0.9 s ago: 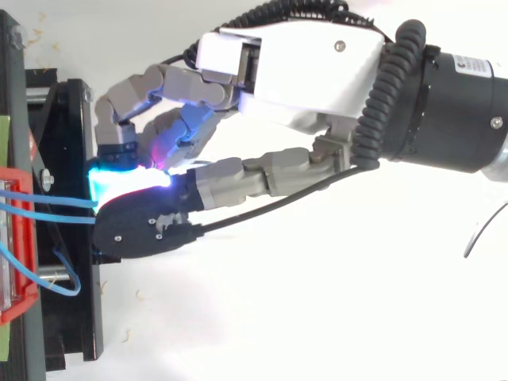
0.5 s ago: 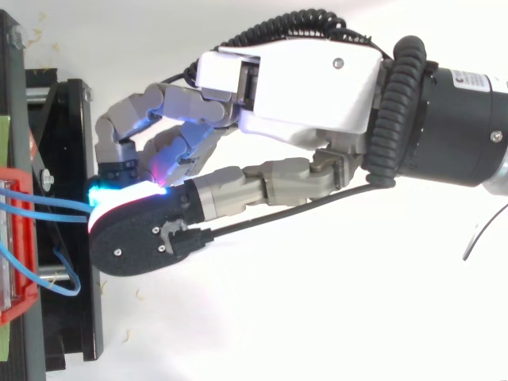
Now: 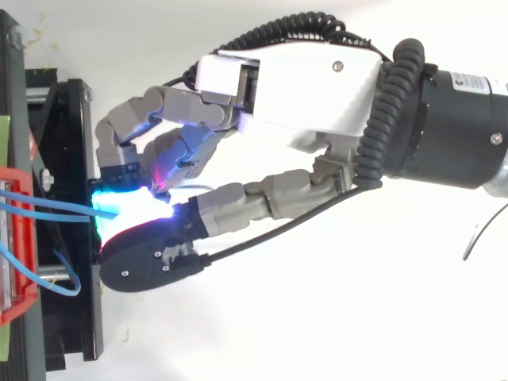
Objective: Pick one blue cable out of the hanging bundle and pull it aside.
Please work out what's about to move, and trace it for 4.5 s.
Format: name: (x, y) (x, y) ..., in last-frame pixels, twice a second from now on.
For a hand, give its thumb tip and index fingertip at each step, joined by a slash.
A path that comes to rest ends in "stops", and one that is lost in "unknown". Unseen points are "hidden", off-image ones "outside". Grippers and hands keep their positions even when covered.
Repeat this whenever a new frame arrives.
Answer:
blue cable: (60, 206) (61, 206) (69, 210) (75, 216) (75, 219) (76, 220) (85, 223) stops
robot hand: (118, 246)/(118, 218) (118, 247)/(119, 219) (134, 245)/(135, 221) (147, 247)/(147, 226) (149, 249)/(146, 231) (152, 250)/(147, 234) (178, 251)/(170, 239) (183, 255)/(174, 242) stops

